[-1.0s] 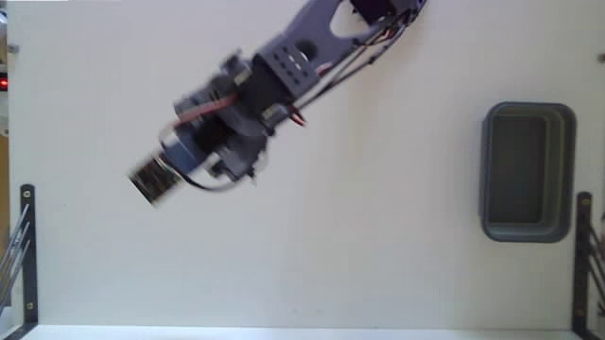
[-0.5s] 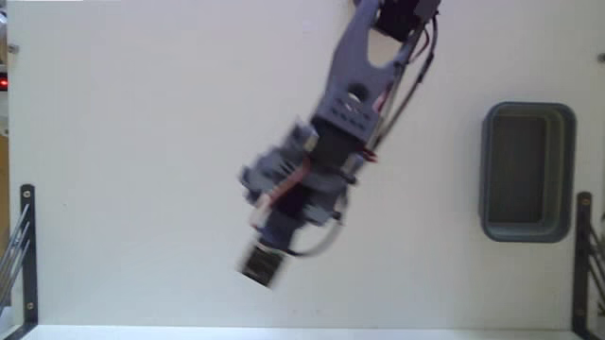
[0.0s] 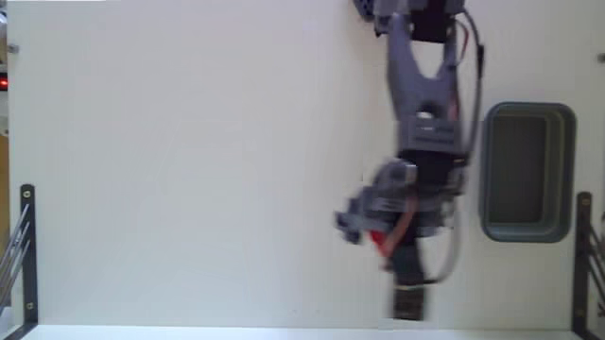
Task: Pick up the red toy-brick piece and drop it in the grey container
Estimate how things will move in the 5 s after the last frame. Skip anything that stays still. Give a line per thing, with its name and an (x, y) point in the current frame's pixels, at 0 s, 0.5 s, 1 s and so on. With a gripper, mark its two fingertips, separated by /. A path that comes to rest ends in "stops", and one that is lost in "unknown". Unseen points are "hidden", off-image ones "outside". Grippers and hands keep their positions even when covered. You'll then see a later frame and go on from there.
red toy-brick piece: (393, 235) (475, 219) (527, 201) (534, 180) (525, 177) (515, 173) stops
gripper: (386, 249)/(391, 210) (484, 236)/(472, 198) (550, 203)/(527, 168) (571, 191)/(544, 158) (574, 188)/(516, 118) (574, 188)/(515, 116) (574, 188)/(515, 116) (574, 188)/(515, 116) (574, 188)/(515, 116) (568, 185)/(510, 113) (539, 187)/(490, 110)

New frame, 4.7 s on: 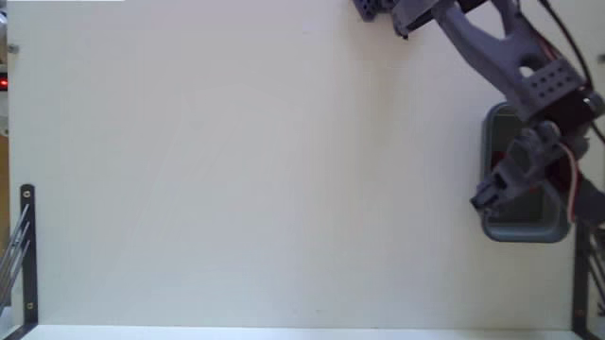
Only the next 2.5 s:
gripper: (557, 187)/(503, 113) (521, 186)/(478, 107) (479, 177)/(451, 95) (442, 162)/(429, 81) (420, 148)/(416, 70) (416, 145)/(414, 68)

